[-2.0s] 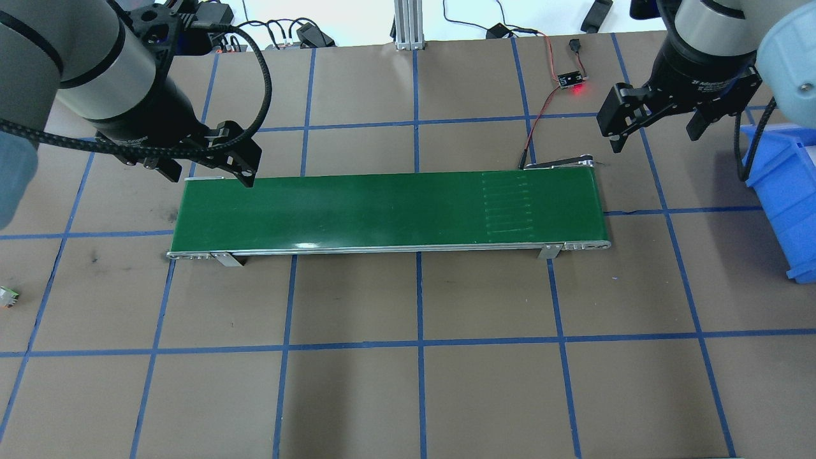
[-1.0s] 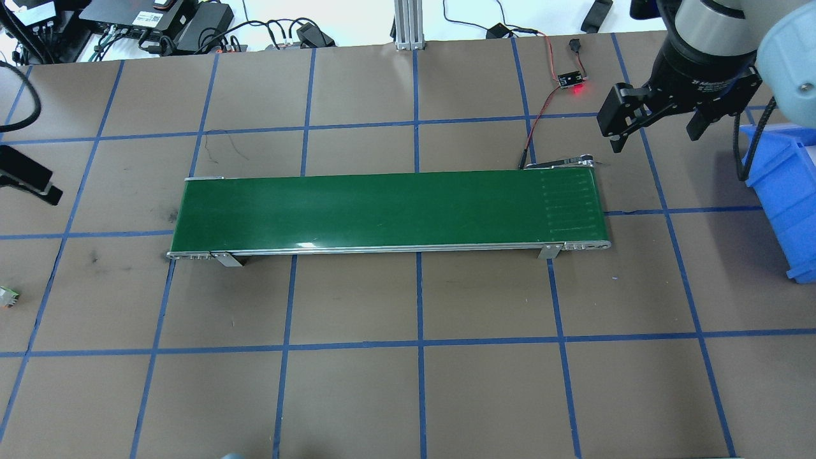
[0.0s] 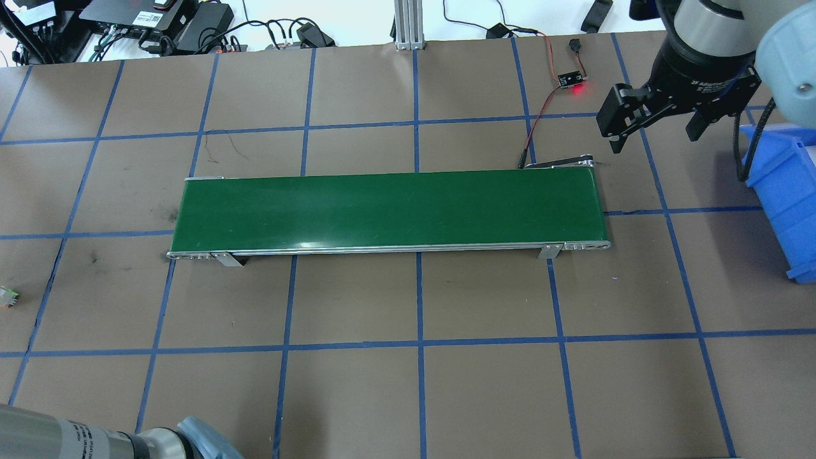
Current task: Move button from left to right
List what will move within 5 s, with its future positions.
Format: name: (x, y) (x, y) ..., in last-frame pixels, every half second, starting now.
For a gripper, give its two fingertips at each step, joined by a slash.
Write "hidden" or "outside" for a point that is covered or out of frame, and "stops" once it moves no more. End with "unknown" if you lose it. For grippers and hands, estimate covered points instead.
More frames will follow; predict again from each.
green push button with white and orange base: (8, 297) (8, 297) (8, 297) (7, 297) (2, 296) hidden (18, 230) (119, 191) (161, 194) (179, 201) (190, 204)
left gripper: outside (0, 306)/(6, 291) (0, 306)/(11, 293) (0, 303)/(12, 297) (0, 300)/(6, 296) outside (6, 231)/(34, 236) (108, 193)/(136, 195) (149, 195)/(176, 197) (166, 202)/(192, 205) (169, 202)/(200, 204)

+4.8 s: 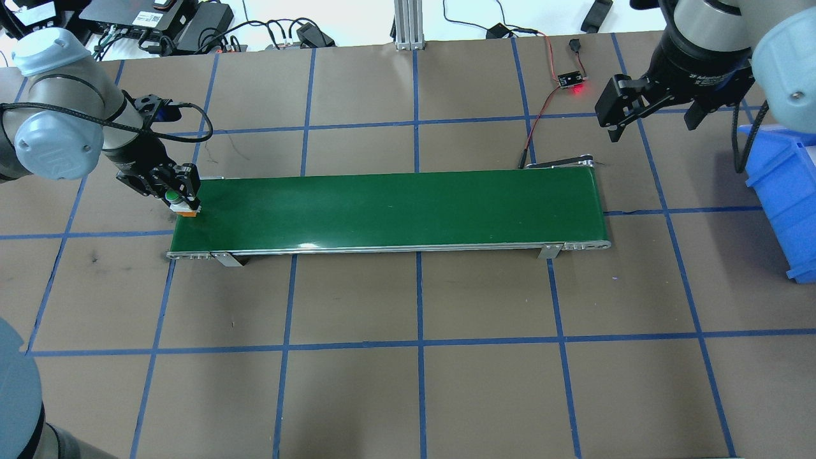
green push button with white and orange base: (184, 204) (203, 205) (231, 204) (262, 203) (293, 203) (323, 202) (353, 201) (384, 200) (414, 199) (442, 198) (467, 198)
left gripper: (171, 204)/(196, 208) (165, 197)/(208, 195) (168, 176)/(227, 176) (153, 177)/(219, 173) (143, 177)/(213, 171) (137, 179)/(208, 174) (132, 181)/(204, 176) stops
right gripper: (615, 140)/(690, 128) (615, 140)/(690, 128) (614, 140)/(691, 128) (602, 144)/(675, 134) (580, 152)/(648, 145) (526, 164)/(586, 161) (489, 164)/(546, 168) (454, 169)/(510, 176) (422, 181)/(477, 187) (427, 193)/(476, 194) (445, 199)/(489, 197)

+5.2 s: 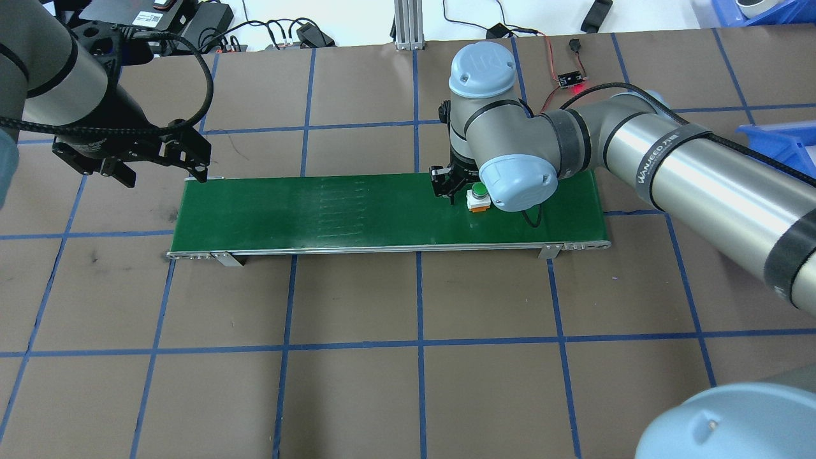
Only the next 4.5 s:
green push button with white and orange base: (478, 198) (520, 186) (641, 136) (791, 130) hidden hidden hidden hidden hidden hidden
left gripper: (131, 186)/(204, 181) (131, 187)/(204, 182) (131, 189)/(204, 182) (134, 193)/(205, 187) (133, 195)/(205, 190) (131, 195)/(204, 190) (133, 198)/(206, 193) (140, 205)/(212, 194) stops
right gripper: (451, 201)/(495, 199) (506, 187)/(534, 183) (626, 140)/(655, 133) (770, 136)/(803, 128) outside outside outside outside outside (672, 134)/(741, 111)

